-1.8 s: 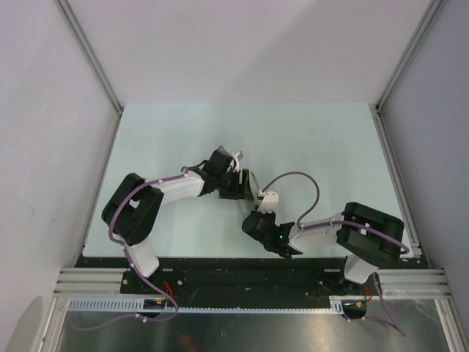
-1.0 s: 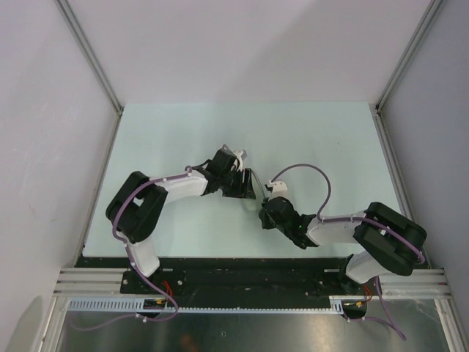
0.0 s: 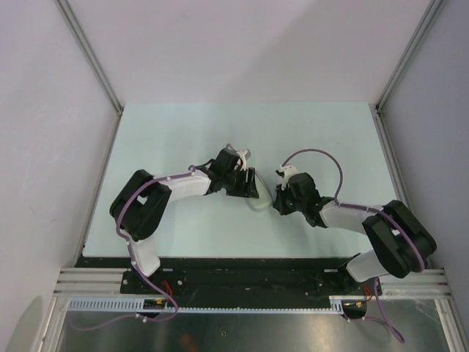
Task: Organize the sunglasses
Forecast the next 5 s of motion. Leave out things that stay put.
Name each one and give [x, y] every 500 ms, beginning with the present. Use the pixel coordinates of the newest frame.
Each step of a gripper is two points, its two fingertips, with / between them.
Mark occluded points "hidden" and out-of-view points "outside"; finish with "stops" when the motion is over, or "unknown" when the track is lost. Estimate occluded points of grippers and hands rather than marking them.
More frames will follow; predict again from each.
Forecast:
pale green zippered sunglasses case: [256, 189] [253, 189] [244, 190] [237, 191] [237, 191] [237, 190] [239, 188] [241, 186] [239, 188] [229, 196] [218, 202]
robot's left gripper: [244, 195]/[257, 196] [238, 193]/[256, 195] [219, 191]/[241, 193] [209, 207]/[230, 203] [214, 204]/[232, 198] [219, 205]/[233, 200] [222, 204]/[234, 199] [224, 205]/[235, 201] [219, 205]/[237, 200] [204, 200]/[224, 194] [193, 202]/[213, 194]
robot's right gripper: [274, 204]/[274, 204] [269, 203]/[269, 203] [243, 212]/[243, 212] [236, 215]/[236, 215] [235, 214]/[235, 214] [236, 212]/[236, 212] [244, 204]/[244, 204] [258, 188]/[258, 188] [258, 184]/[258, 184] [244, 200]/[244, 200] [231, 216]/[231, 216]

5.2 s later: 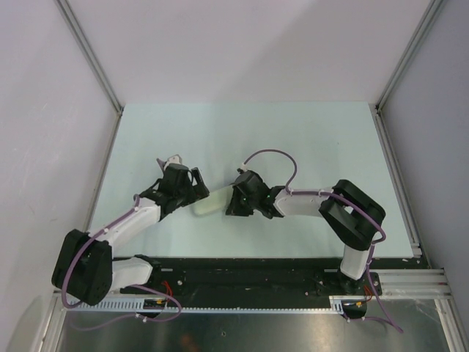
pale green zippered sunglasses case: [214, 202] [206, 198] [202, 196] [201, 195] [202, 194] [204, 194] [207, 193] [210, 192] stops
robot's left gripper: [186, 199]/[207, 191] [181, 198]/[201, 186] [180, 211]/[197, 195] [180, 201]/[197, 185] [186, 199]/[200, 185] [187, 198]/[199, 186] [187, 195]/[200, 185] [187, 193]/[200, 184] [188, 190]/[201, 182] [190, 185]/[204, 179] [193, 184]/[210, 180]
robot's right gripper: [227, 213]/[227, 213] [214, 209]/[214, 209] [207, 209]/[207, 209] [208, 211]/[208, 211] [209, 212]/[209, 212] [217, 212]/[217, 212] [230, 208]/[230, 208] [236, 200]/[236, 200] [236, 194]/[236, 194] [233, 191]/[233, 191] [231, 195]/[232, 194]

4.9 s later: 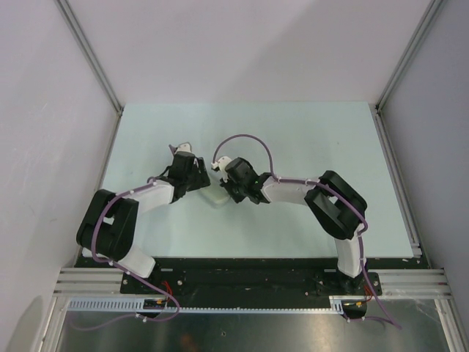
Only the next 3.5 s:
pale green zippered sunglasses case: [211, 190] [212, 192] [212, 193] [213, 192] [216, 191] [237, 186] [262, 180] [265, 180]
robot's left gripper: [193, 183]/[209, 179] [195, 184]/[214, 180] [189, 181]/[211, 176] [167, 183]/[187, 172] [158, 186]/[177, 173] [160, 187]/[179, 174] [167, 187]/[186, 175] [166, 168]/[187, 160]
robot's right gripper: [231, 195]/[232, 195] [237, 190]/[245, 183] [245, 183]/[256, 178] [214, 197]/[234, 185] [205, 196]/[222, 184] [228, 187]/[243, 183] [253, 182]/[275, 179] [266, 156]/[293, 157]

